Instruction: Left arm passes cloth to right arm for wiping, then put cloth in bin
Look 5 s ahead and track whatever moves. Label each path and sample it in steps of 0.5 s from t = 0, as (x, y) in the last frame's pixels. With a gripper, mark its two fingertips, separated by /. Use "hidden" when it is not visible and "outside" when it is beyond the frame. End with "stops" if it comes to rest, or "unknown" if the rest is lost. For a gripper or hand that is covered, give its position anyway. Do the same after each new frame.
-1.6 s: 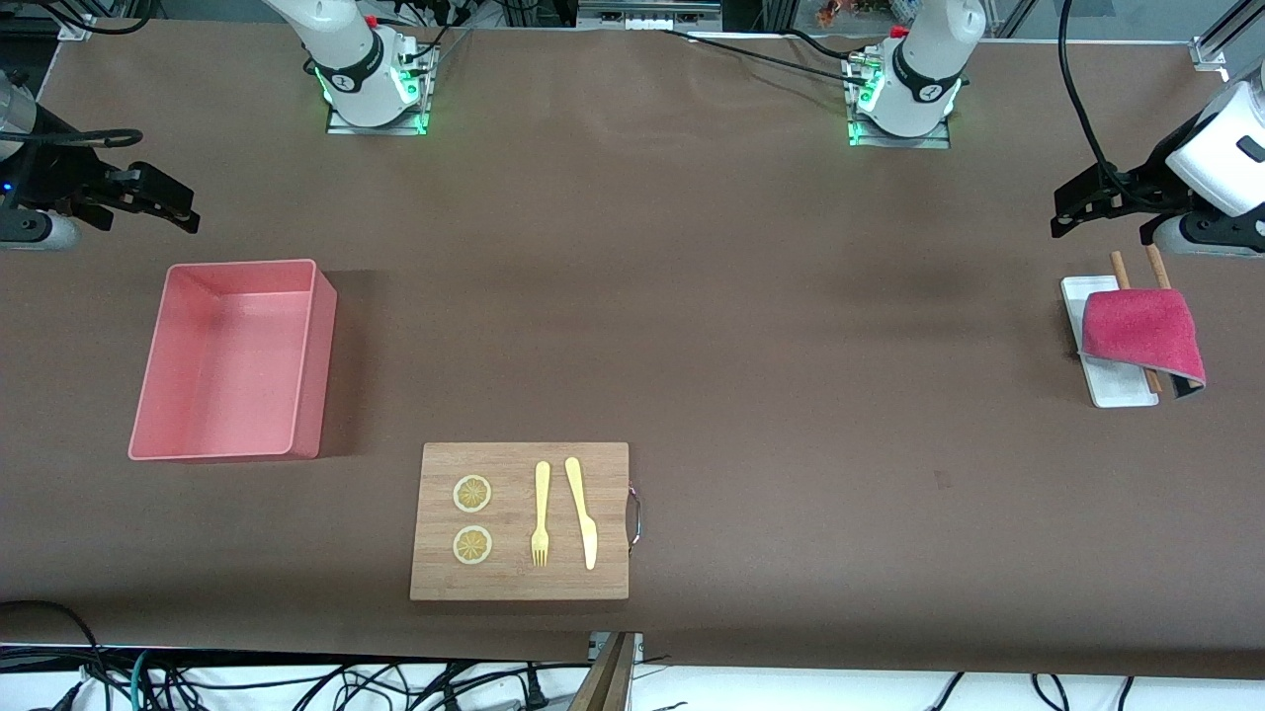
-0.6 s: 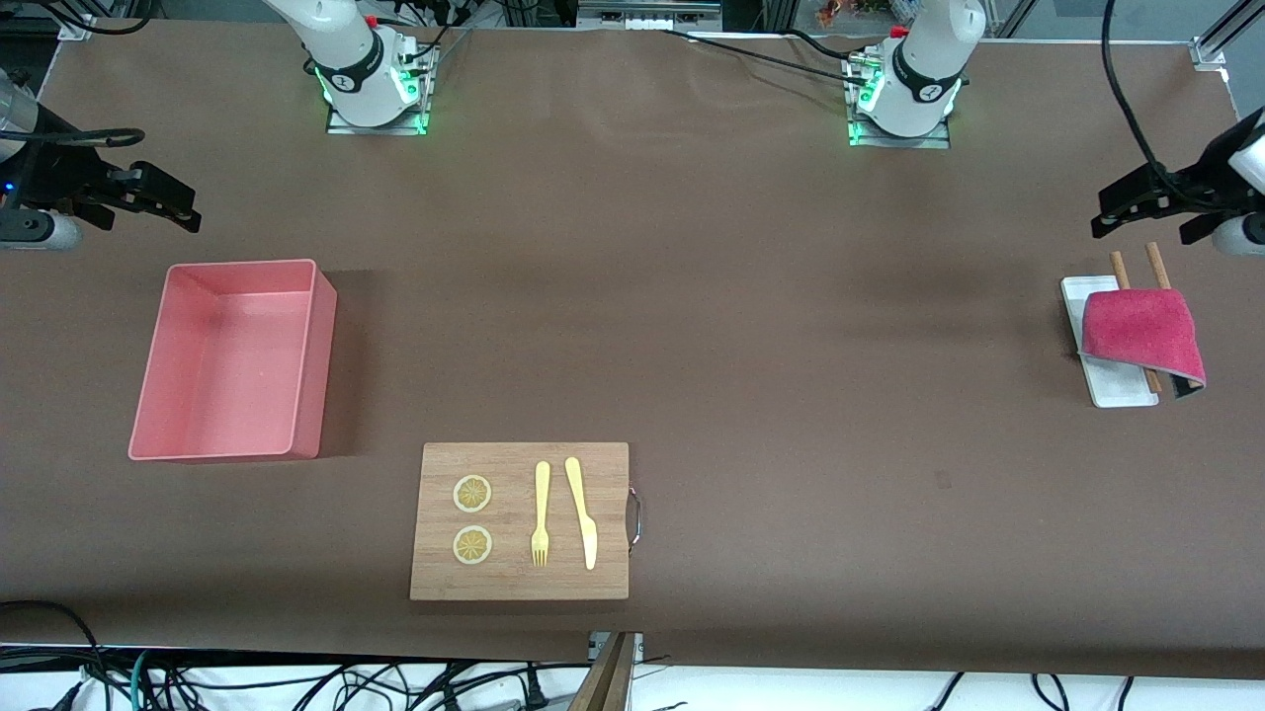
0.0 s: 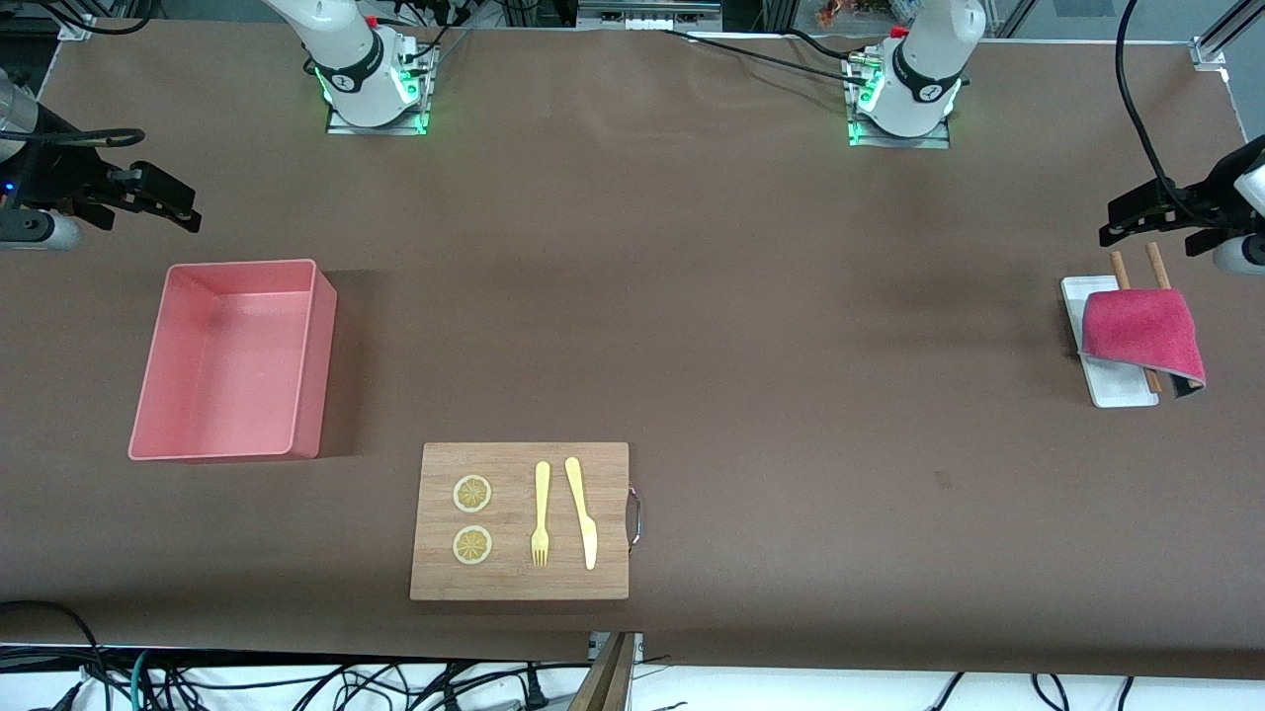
pink cloth: (1142, 334) (1142, 334) (1142, 334) (1142, 334) (1142, 334) (1142, 333) (1140, 332) (1136, 330) (1136, 324) (1110, 322) (1050, 321)
robot's left gripper: (1105, 238)/(1184, 246) (1083, 240)/(1161, 251) (1055, 248)/(1124, 257) (1120, 287)/(1177, 311) (1200, 322)/(1245, 367) (1191, 350)/(1219, 407) (1172, 346)/(1190, 401) (1162, 325)/(1173, 375) (1162, 331)/(1164, 344) (1165, 329)/(1165, 330) (1150, 307)/(1150, 308)

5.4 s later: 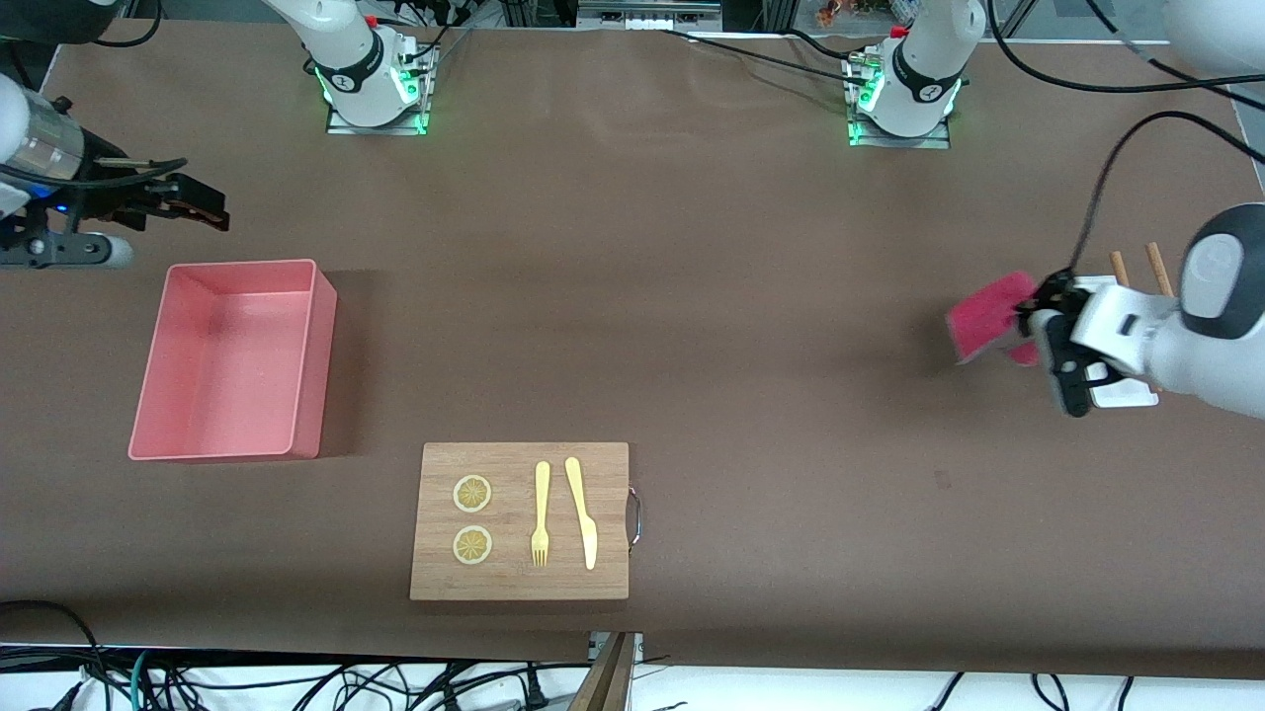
pink cloth: (996, 320) (774, 306) (634, 281) (568, 259) (539, 248) (534, 242) stops
robot's left gripper: (1016, 307)/(1016, 308) (795, 294)/(795, 296) (639, 269)/(639, 270) (582, 251)/(582, 252) (540, 230)/(540, 232) (532, 219)/(532, 221) (531, 217)/(531, 219) (529, 218)/(529, 219) (534, 220)/(534, 222) (542, 220)/(542, 222) (536, 208)/(535, 210)
robot's right gripper: (148, 223)/(224, 223) (234, 221)/(297, 184) (335, 259)/(361, 193) (389, 302)/(402, 237) (465, 326)/(479, 263) (503, 319)/(517, 256) (509, 309)/(522, 248) (473, 301)/(474, 239) (480, 279)/(476, 216) (512, 287)/(511, 225) (523, 284)/(525, 228)

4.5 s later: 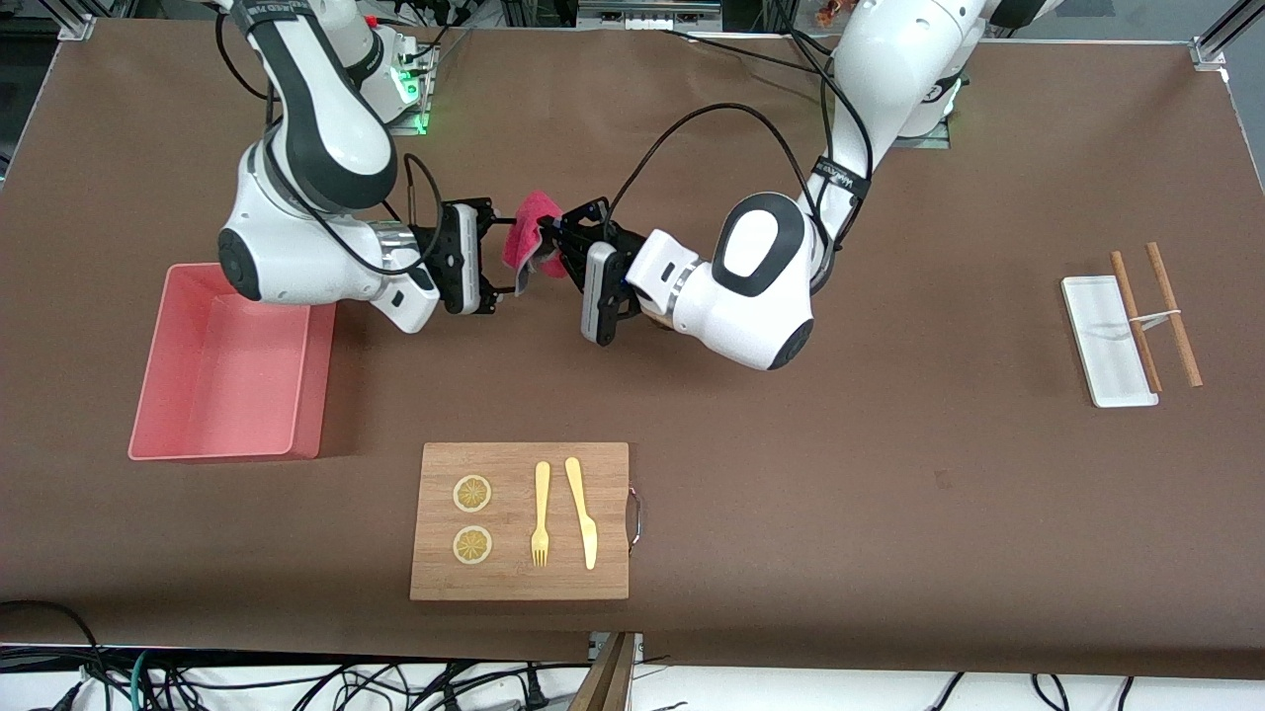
pink cloth: (536, 235) (537, 233) (537, 231) (536, 231) (523, 240) (502, 245) (451, 259) (350, 292) (414, 303) (409, 332) (433, 355)
robot's left gripper: (542, 220)/(542, 221) (536, 208)/(535, 210) (537, 210)/(537, 212) (537, 211)/(537, 212) (538, 209)/(537, 214) (554, 186)/(545, 235) (581, 199)/(570, 263) (659, 251)/(666, 314) (727, 254)/(759, 318) (891, 290)/(948, 344) (966, 282)/(1042, 311)
robot's right gripper: (512, 287)/(511, 225) (523, 284)/(526, 228) (531, 259)/(532, 251) (529, 256)/(529, 255) (483, 252)/(483, 251) (449, 230)/(449, 230) (400, 218)/(400, 217) (342, 236)/(343, 236) (352, 279)/(352, 279) (396, 325)/(396, 325) (509, 325)/(509, 325)

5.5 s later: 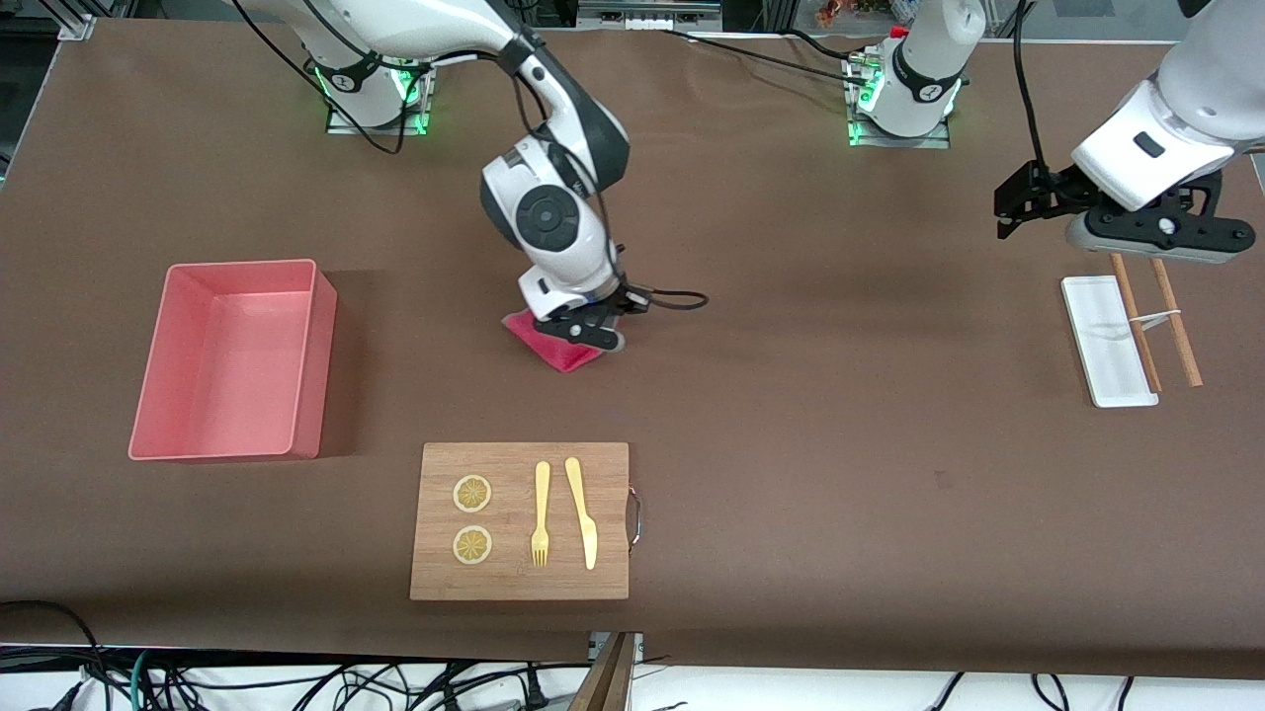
pink cloth: (557, 340) (588, 340) (546, 338) (461, 348) (385, 350) (281, 288) (178, 283) (238, 340) (249, 375) stops
robot's left gripper: (1004, 230)/(1088, 241) (1057, 222)/(1136, 223) (1070, 253)/(1147, 254) (1081, 249)/(1158, 250) (1080, 233)/(1158, 235) stops
robot's right gripper: (620, 310)/(620, 310) (596, 324)/(596, 325) (462, 343)/(462, 343) (369, 358)/(369, 358) (305, 334)/(306, 334) (192, 248)/(193, 248) (120, 246)/(121, 245) (161, 304)/(161, 304) (155, 312)/(186, 312) (127, 274)/(201, 275) (123, 240)/(200, 239)

